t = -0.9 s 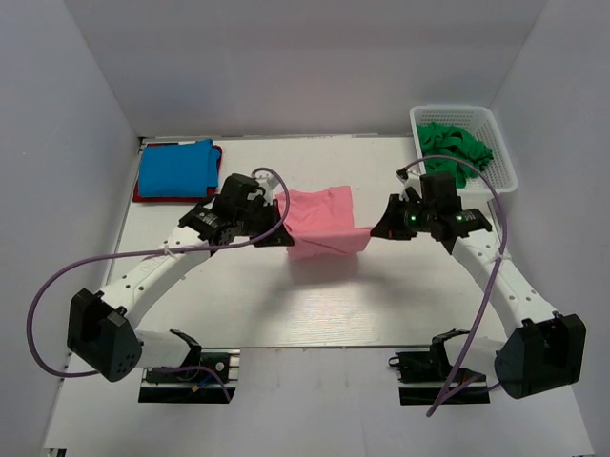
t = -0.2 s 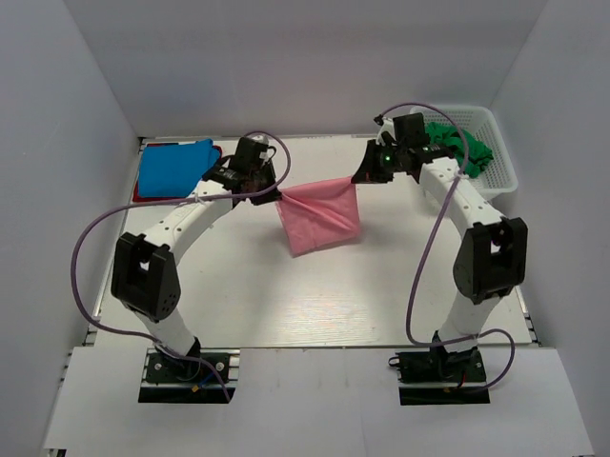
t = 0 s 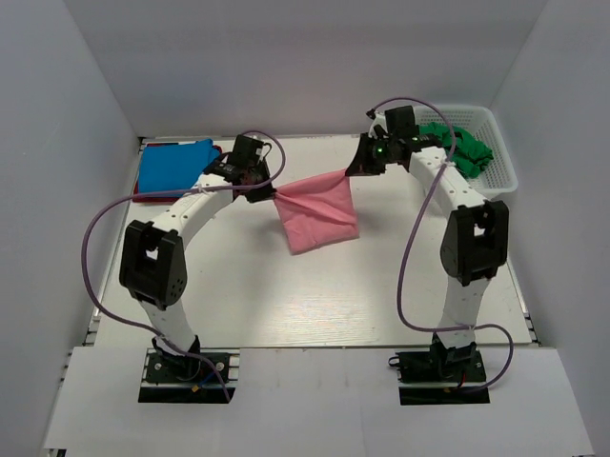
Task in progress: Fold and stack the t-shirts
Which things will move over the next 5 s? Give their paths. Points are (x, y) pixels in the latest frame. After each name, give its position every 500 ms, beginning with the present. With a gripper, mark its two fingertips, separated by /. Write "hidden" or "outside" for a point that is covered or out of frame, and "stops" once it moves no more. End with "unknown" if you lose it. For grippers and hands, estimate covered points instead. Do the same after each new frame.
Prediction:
pink t-shirt: (317, 211) (319, 207) (319, 205) (319, 205) (318, 202) (307, 197) (257, 171) (207, 144) (192, 144) (181, 160) (176, 161)
robot's left gripper: (272, 196)/(272, 196) (263, 193)/(285, 185) (261, 187)/(286, 178) (272, 212)/(294, 205) (299, 211)/(305, 210) (281, 194)/(281, 194) (239, 145)/(239, 145) (189, 121)/(189, 121) (170, 130)/(170, 130) (154, 152)/(161, 153) (123, 145)/(154, 144)
robot's right gripper: (347, 173)/(347, 173) (341, 173)/(341, 173) (339, 159)/(361, 164) (348, 187)/(371, 191) (363, 199)/(388, 203) (371, 204)/(398, 207) (371, 204)/(398, 207) (369, 206)/(395, 209) stops

